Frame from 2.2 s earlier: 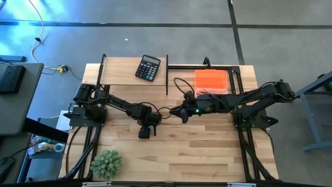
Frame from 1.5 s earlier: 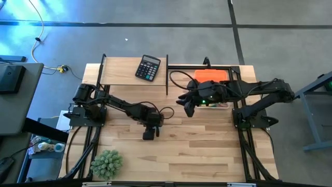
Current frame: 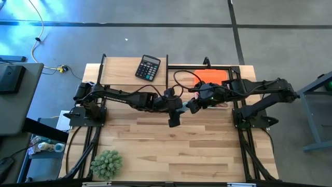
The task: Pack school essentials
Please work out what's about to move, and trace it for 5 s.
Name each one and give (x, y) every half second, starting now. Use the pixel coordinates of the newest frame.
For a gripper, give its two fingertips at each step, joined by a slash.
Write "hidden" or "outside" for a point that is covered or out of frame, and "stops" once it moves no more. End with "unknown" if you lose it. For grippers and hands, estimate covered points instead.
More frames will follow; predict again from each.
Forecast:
light blue sticky note pad: (183, 106) (183, 106) (184, 105) (187, 104) (198, 97) (208, 92) (215, 89) (209, 94) (206, 97) stops
robot's left gripper: (183, 104)/(184, 112) (186, 103)/(188, 110) (186, 102)/(187, 110) (185, 102)/(187, 112) (182, 101)/(185, 113) (182, 103)/(185, 114) (181, 95)/(183, 106) (180, 88)/(182, 99) stops
robot's right gripper: (187, 106)/(190, 104) (186, 106)/(189, 105) (188, 106)/(188, 106) (190, 105)/(190, 105) (201, 102)/(201, 102) (218, 87)/(218, 87) (218, 93)/(218, 93) (208, 96)/(208, 96) (206, 99)/(207, 99) (208, 100)/(209, 100) (208, 99)/(210, 100)

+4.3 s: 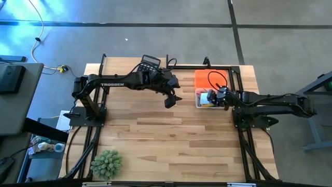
robot's left gripper: (180, 88)/(182, 99) (180, 88)/(182, 99) (180, 88)/(182, 99) (180, 88)/(182, 99) (176, 87)/(178, 98) (176, 87)/(177, 98) (175, 85)/(177, 96) (175, 85)/(178, 96) (175, 85)/(178, 96) (175, 85)/(178, 96) (171, 87)/(173, 98)
robot's right gripper: (208, 100)/(208, 100) (208, 99)/(210, 100) (210, 99)/(212, 100) (213, 92)/(215, 93) (211, 83)/(213, 84) (209, 88)/(211, 88) (206, 89)/(209, 89) (202, 92)/(204, 92) (201, 92)/(203, 92) (201, 87)/(203, 87) (201, 97)/(203, 96)

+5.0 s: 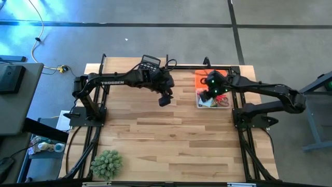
light blue sticky note pad: (206, 100) (206, 100) (206, 100) (206, 100) (205, 100) (200, 104) (194, 113) (187, 126) (184, 134) stops
plastic box with orange lid: (212, 89) (212, 89) (212, 89) (212, 89) (212, 90) (208, 94) (204, 104) (199, 117) (196, 124) stops
scissors: (218, 98) (218, 98) (218, 98) (218, 98) (218, 98) (213, 103) (208, 115) (201, 129) (198, 136) stops
yellow crayon box: (210, 101) hidden hidden hidden hidden hidden hidden hidden hidden hidden (187, 138)
robot's left gripper: (171, 87)/(173, 98) (170, 88)/(172, 99) (170, 88)/(173, 98) (171, 87)/(174, 98) (169, 88)/(172, 98) (166, 92)/(168, 102) (165, 85)/(167, 95) (165, 86)/(167, 96) (165, 86)/(166, 96) (160, 98)/(160, 108) (167, 112)/(168, 122)
robot's right gripper: (201, 97)/(203, 96) (210, 107)/(212, 105) (211, 108)/(212, 103) (212, 110)/(212, 106) (210, 110)/(211, 107) (204, 113)/(205, 111) (197, 123)/(198, 122) (190, 138)/(191, 136) (184, 143)/(184, 142) (184, 133)/(185, 131) (201, 115)/(202, 114)

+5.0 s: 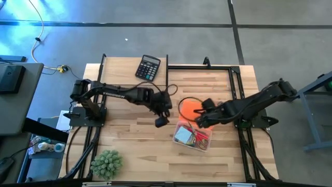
light blue sticky note pad: (183, 135) (183, 135) (183, 135) (183, 135) (181, 137) (178, 139) stops
plastic box with orange lid: (195, 126) (195, 126) (195, 126) (195, 126) (191, 126) (187, 126) stops
robot's left gripper: (167, 112)/(168, 122) (167, 116)/(169, 126) (167, 119)/(169, 128) (168, 116)/(170, 126) (166, 122)/(168, 131) (162, 126)/(163, 136) (158, 123)/(159, 134) (159, 119)/(161, 129) (160, 116)/(162, 127) (163, 120)/(164, 132) (162, 128)/(162, 140)
robot's right gripper: (201, 115)/(202, 114) (214, 114)/(216, 114) (218, 117)/(218, 117) (220, 117)/(220, 117) (210, 118)/(210, 118) (203, 119)/(203, 119) (207, 118)/(207, 118) (207, 112)/(207, 112) (206, 101)/(206, 101) (209, 95)/(209, 95) (211, 92)/(211, 92)

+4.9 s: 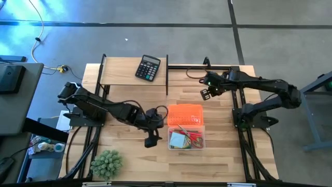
robot's left gripper: (162, 126)/(162, 138) (165, 132)/(167, 143) (164, 140)/(167, 150) (166, 145)/(171, 154) (165, 144)/(170, 153) (162, 143)/(167, 153) (163, 142)/(167, 152) (163, 141)/(169, 150) stops
robot's right gripper: (211, 92)/(211, 92) (207, 89)/(207, 89) (201, 95)/(201, 95) (198, 95)/(198, 95) (202, 93)/(202, 93) (202, 98)/(203, 97) (202, 103)/(204, 100) (196, 97)/(199, 95) (197, 103)/(199, 101) (195, 105)/(197, 103) (196, 107)/(198, 105)

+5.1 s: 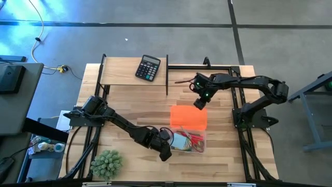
plastic box with orange lid: (188, 129) (190, 131) (190, 132) (191, 133) (192, 133) (190, 125) (189, 121) (189, 121) (189, 121) (187, 120) (186, 120)
robot's left gripper: (165, 140)/(170, 149) (165, 140)/(170, 149) (166, 140)/(172, 149) (166, 140)/(172, 148) (167, 139)/(173, 147) (168, 133)/(175, 140) (167, 137)/(174, 144) (162, 136)/(169, 145) (162, 135)/(169, 144) (162, 136)/(169, 144) (162, 132)/(168, 141)
robot's right gripper: (197, 108)/(199, 106) (199, 112)/(201, 110) (198, 114)/(200, 111) (199, 119)/(202, 116) (200, 121)/(203, 118) (200, 128)/(202, 124) (197, 125)/(199, 121) (191, 125)/(193, 122) (189, 127)/(191, 124) (187, 128)/(189, 125) (184, 126)/(187, 124)

